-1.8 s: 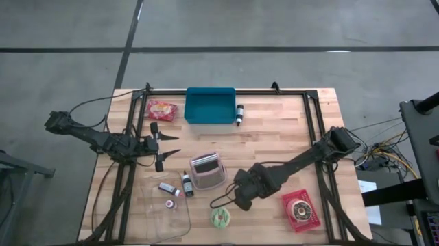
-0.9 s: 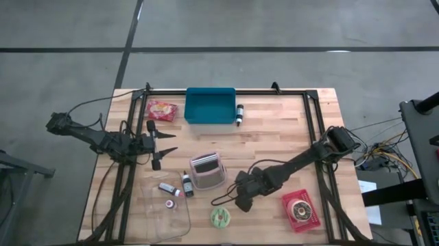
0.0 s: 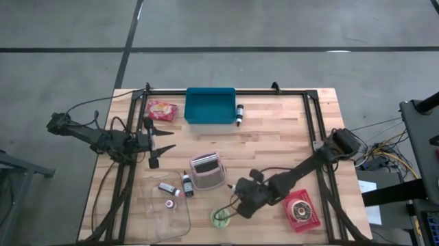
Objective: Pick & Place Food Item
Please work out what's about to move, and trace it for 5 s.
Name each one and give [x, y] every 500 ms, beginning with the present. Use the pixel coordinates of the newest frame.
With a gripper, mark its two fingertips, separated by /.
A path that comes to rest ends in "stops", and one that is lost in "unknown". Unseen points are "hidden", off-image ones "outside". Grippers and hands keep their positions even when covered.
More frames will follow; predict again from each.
small dark bottle with white cap: [236, 189] [229, 191] [205, 178] [195, 161] [192, 157] [192, 155] [191, 154] [191, 154] [192, 147] [185, 141] [173, 151]
robot's left gripper: [174, 133]/[176, 145] [172, 142]/[171, 155] [172, 148]/[170, 162] [172, 147]/[170, 161] [186, 146]/[185, 160] [195, 144]/[193, 159] [195, 148]/[194, 155] [195, 148]/[195, 155] [195, 144]/[195, 151] [187, 136]/[187, 143] [178, 145]/[178, 152]
robot's right gripper: [238, 194]/[239, 191] [229, 192]/[230, 188] [202, 176]/[203, 172] [190, 160]/[191, 155] [189, 155]/[190, 151] [189, 156]/[190, 151] [189, 156]/[190, 152] [189, 156]/[190, 152] [191, 156]/[194, 142] [203, 148]/[207, 132] [228, 158]/[230, 143]

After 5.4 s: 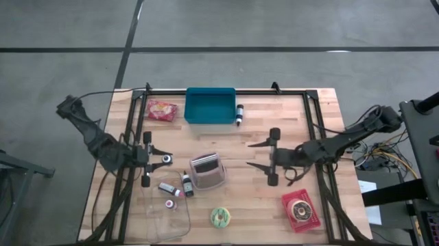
small dark bottle with white cap: [167, 160] [163, 177] [158, 189] [158, 192] [157, 196] [156, 199] stops
robot's left gripper: [173, 155]/[173, 161] [169, 174]/[168, 180] [163, 185]/[162, 191] [163, 190]/[161, 195] [161, 195]/[158, 200] [160, 197]/[156, 203] [159, 199]/[155, 206] [162, 186]/[160, 194] [171, 165]/[171, 173] [176, 136]/[178, 142] [172, 120]/[178, 127]
robot's right gripper: [247, 163]/[248, 148] [258, 167]/[257, 152] stops

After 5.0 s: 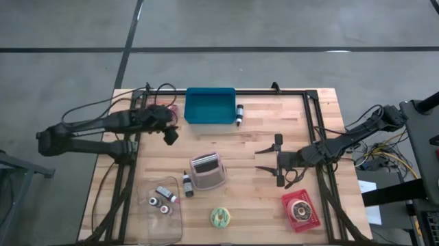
red snack packet: [161, 111] [161, 111] [161, 111] [161, 111] [161, 111] [161, 111] [161, 110] [161, 109] [165, 108] [172, 102] [180, 87]
robot's left gripper: [172, 120]/[178, 127] [173, 112]/[179, 120] [171, 112]/[177, 120] [169, 113]/[175, 121] [167, 114]/[173, 122] [167, 114]/[173, 122] [170, 118]/[170, 118] [169, 115]/[169, 115] [166, 104]/[166, 104] [167, 94]/[167, 94] [175, 81]/[175, 81]

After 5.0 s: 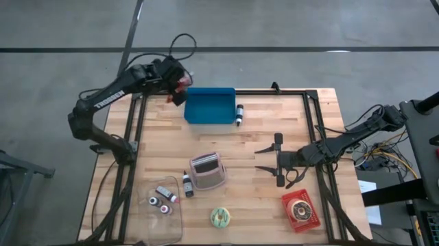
red snack packet: [180, 87] [202, 85] [219, 92] [225, 99] [224, 100] [227, 103] [220, 102] [213, 101] [213, 103] [215, 106] [215, 107]
robot's left gripper: [175, 81]/[175, 81] [200, 79]/[200, 79] [218, 83]/[218, 83] [222, 90]/[222, 90] [222, 94]/[222, 94] [224, 95]/[224, 95] [211, 91]/[211, 91] [200, 89]/[200, 89] [201, 89]/[202, 90] [199, 72]/[202, 79] [210, 76]/[212, 83]

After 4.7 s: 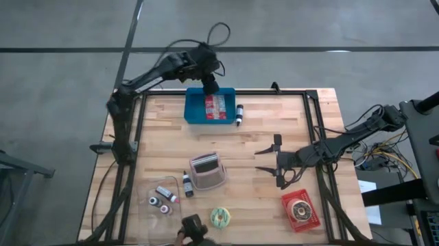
robot's left gripper: [208, 69]/[211, 75] [200, 90]/[201, 97] [187, 130]/[186, 138] [187, 142]/[186, 150] stops
robot's right gripper: [255, 167]/[255, 155] [248, 165]/[249, 154] [239, 142]/[242, 133] [235, 130]/[239, 121] [236, 118]/[243, 110] [233, 117]/[243, 109] [241, 110]/[251, 103] [240, 111]/[251, 105] [239, 115]/[249, 109] [234, 115]/[244, 109] [236, 117]/[243, 112]

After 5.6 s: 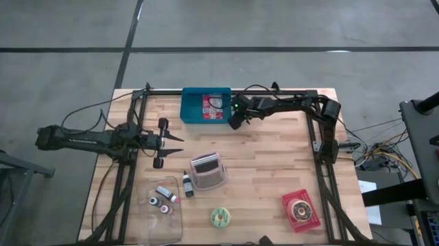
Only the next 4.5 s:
small dark bottle with white cap: hidden hidden [225, 115] [220, 120] [214, 125] [211, 129] [209, 133] stops
robot's left gripper: [184, 141]/[183, 150] [184, 142]/[184, 150] [184, 142]/[183, 150] [179, 140]/[179, 148] [176, 140]/[176, 148] [172, 136]/[172, 145] [178, 132]/[177, 142] [195, 128]/[193, 144] [203, 128]/[202, 144] [209, 127]/[208, 143]
robot's right gripper: [237, 115]/[240, 112] [236, 107]/[239, 104] [224, 110]/[226, 106] [216, 114]/[218, 109] [211, 122]/[213, 117] [206, 138]/[207, 132] stops

